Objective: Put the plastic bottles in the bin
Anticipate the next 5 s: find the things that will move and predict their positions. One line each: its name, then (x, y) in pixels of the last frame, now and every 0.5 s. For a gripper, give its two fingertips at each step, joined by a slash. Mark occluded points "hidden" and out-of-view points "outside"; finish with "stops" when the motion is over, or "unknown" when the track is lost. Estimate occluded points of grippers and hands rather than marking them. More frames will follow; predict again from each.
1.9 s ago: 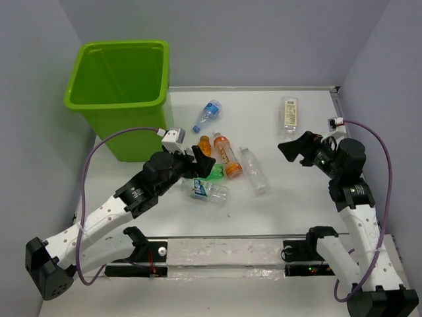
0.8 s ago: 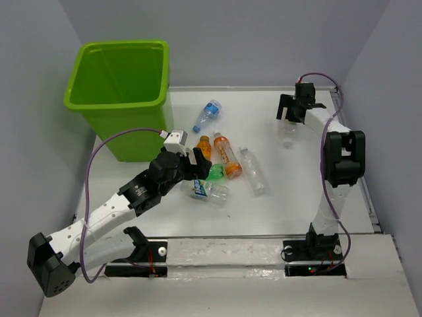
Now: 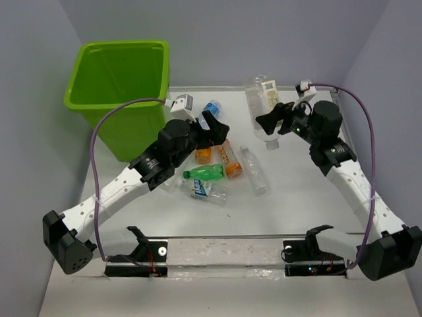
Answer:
clear bottle with cream label: (263, 110) (248, 138) (242, 143) (245, 142) (244, 139) (235, 139) (202, 115) (141, 83) (121, 88) hidden hidden
clear unlabelled bottle: (255, 171) (255, 171) (255, 171) (255, 171) (255, 171) (255, 171) (255, 171) (255, 171) (255, 171) (260, 168) (262, 149)
robot's left gripper: (207, 130)/(228, 127) (221, 122)/(239, 119) (220, 127)/(240, 123) (222, 125)/(242, 121) (222, 120)/(241, 119) (221, 117)/(233, 116) (183, 79)/(198, 74) (65, 35)/(80, 17) (82, 65)/(103, 46) (131, 68)/(156, 60) (218, 142)/(236, 144)
robot's right gripper: (259, 116)/(275, 111) (241, 148)/(252, 141) (232, 154)/(246, 147) (235, 152)/(250, 144) (235, 152)/(248, 143) (229, 153)/(242, 143) (238, 153)/(252, 140) (240, 154)/(260, 148) (247, 167)/(266, 164) (252, 174)/(266, 172) (257, 152)/(267, 151)

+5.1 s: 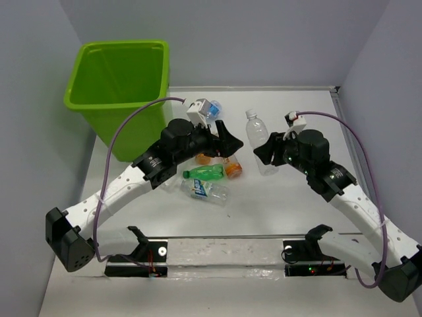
clear unlabelled bottle: (261, 143) (251, 157) (207, 108) (89, 42) hidden hidden (148, 100) (145, 96) hidden hidden hidden
tall orange-labelled bottle: (227, 156) (227, 156) (227, 156) (227, 156) (227, 155) (230, 149) (234, 139) (223, 146) (191, 128) (158, 109) (150, 106)
robot's left gripper: (224, 140)/(242, 142) (240, 137)/(252, 138) (187, 88)/(200, 85) (64, 37)/(77, 21) (94, 68)/(116, 51) (143, 81)/(166, 75) (208, 134)/(227, 132) (221, 130)/(232, 129) (123, 39)/(138, 29) (66, 48)/(88, 25) (95, 78)/(119, 63)
robot's right gripper: (254, 151)/(263, 148) (242, 164)/(250, 161) (239, 164)/(251, 156) (232, 160)/(250, 157) (226, 163)/(243, 160) (235, 164)/(245, 162) (237, 156)/(247, 152) (231, 165)/(242, 159) (228, 157)/(243, 153) (212, 120)/(230, 123) (210, 104)/(227, 112)

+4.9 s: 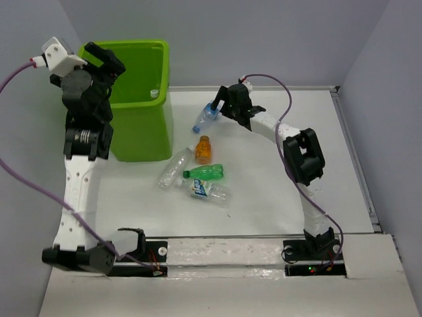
green plastic bin: (123, 97) (123, 97) (123, 97) (123, 97) (125, 95) (127, 94) (128, 93) stops
tall orange-labelled bottle: (152, 106) (142, 108) hidden hidden hidden hidden hidden hidden hidden hidden hidden
small bottle with blue cap and label: (208, 116) (209, 116) (217, 117) (220, 62) (171, 59) hidden hidden hidden hidden hidden hidden
clear unlabelled bottle: (175, 168) (175, 168) (175, 168) (173, 167) (174, 167) (173, 167) (173, 166) (170, 152) (158, 90) (129, 54) (118, 67)
small orange bottle: (203, 151) (203, 151) (205, 152) (205, 152) (204, 151) (204, 151) (204, 151) (204, 151) (204, 151) (205, 152) (211, 145)
robot's left gripper: (87, 68)/(110, 50) (144, 149)/(165, 145) (149, 177)/(169, 170) (155, 174)/(174, 168) (155, 172)/(174, 166) (155, 168)/(175, 162) (162, 174)/(181, 169) (165, 165)/(177, 162) (159, 102)/(171, 101) (116, 43)/(129, 35) (103, 58)/(124, 42)
robot's right gripper: (212, 105)/(229, 113) (205, 109)/(220, 116) (215, 111)/(223, 115) (233, 38)/(243, 39) (159, 37)/(171, 32) (139, 91)/(159, 73) (203, 139)/(217, 128) (214, 149)/(233, 148) (202, 141)/(219, 149) (200, 145)/(216, 154) (208, 145)/(217, 151)

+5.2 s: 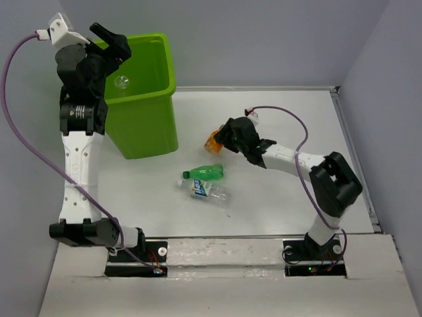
small orange bottle: (216, 140) (189, 121) (156, 110) (123, 98) hidden hidden hidden hidden hidden hidden hidden
green bottle: (205, 172) (205, 172) (205, 172) (205, 172) (205, 172) (205, 172) (200, 177) (203, 138) (134, 75) (133, 79) hidden
robot's left gripper: (103, 52)/(124, 36) (155, 128)/(173, 125) (189, 181)/(205, 179) (190, 173)/(210, 174) (195, 159)/(215, 167) (203, 157)/(220, 170) (203, 167)/(214, 176) (203, 120)/(220, 127) (120, 62)/(140, 53) (99, 54)/(118, 43) (97, 57)/(121, 41)
robot's right gripper: (216, 136)/(225, 141) (219, 62)/(230, 63) (142, 45)/(159, 35) (145, 78)/(164, 59) (238, 145)/(247, 136) (243, 183)/(253, 174) (232, 194)/(245, 183) (226, 194)/(241, 188) (208, 200)/(226, 201) (195, 176)/(216, 175) (190, 180)/(210, 175)

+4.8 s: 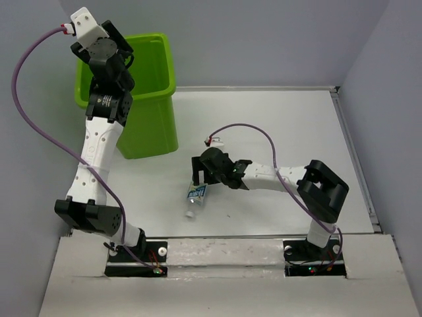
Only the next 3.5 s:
clear bottle with blue-green label: (197, 192) (204, 193) (206, 142) (174, 81) (152, 67) (139, 95) (135, 101) (135, 101)
robot's left gripper: (94, 48)/(113, 34) (94, 59)/(119, 43) (132, 126)/(155, 126) (154, 169)/(173, 168) (159, 165)/(178, 167) (159, 165)/(177, 166) (161, 155)/(178, 161) (162, 153)/(178, 158)
robot's right gripper: (194, 178)/(214, 174) (195, 183)/(208, 179) (202, 145)/(217, 141) (156, 45)/(176, 36) (145, 45)/(163, 36) (152, 44)/(176, 28) (257, 142)/(258, 142) (259, 173)/(276, 167)

